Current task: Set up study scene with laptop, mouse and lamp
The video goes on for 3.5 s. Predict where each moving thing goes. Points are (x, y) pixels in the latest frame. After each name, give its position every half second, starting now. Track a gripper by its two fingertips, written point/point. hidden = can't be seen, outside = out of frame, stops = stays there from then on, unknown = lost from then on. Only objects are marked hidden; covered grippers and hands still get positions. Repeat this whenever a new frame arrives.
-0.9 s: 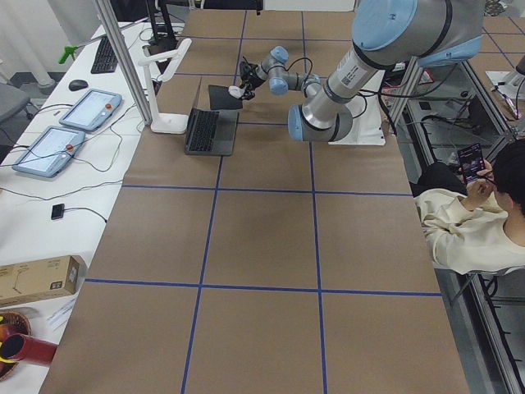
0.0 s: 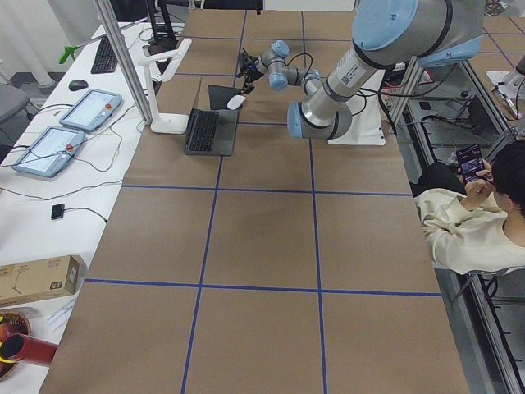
robot's left gripper: (238, 92)/(238, 77) (244, 89)/(244, 74) (251, 96)/(250, 82) (243, 122)/(245, 108) (220, 156)/(224, 141) (189, 197)/(197, 178) (173, 242)/(185, 218) (184, 283)/(195, 255)

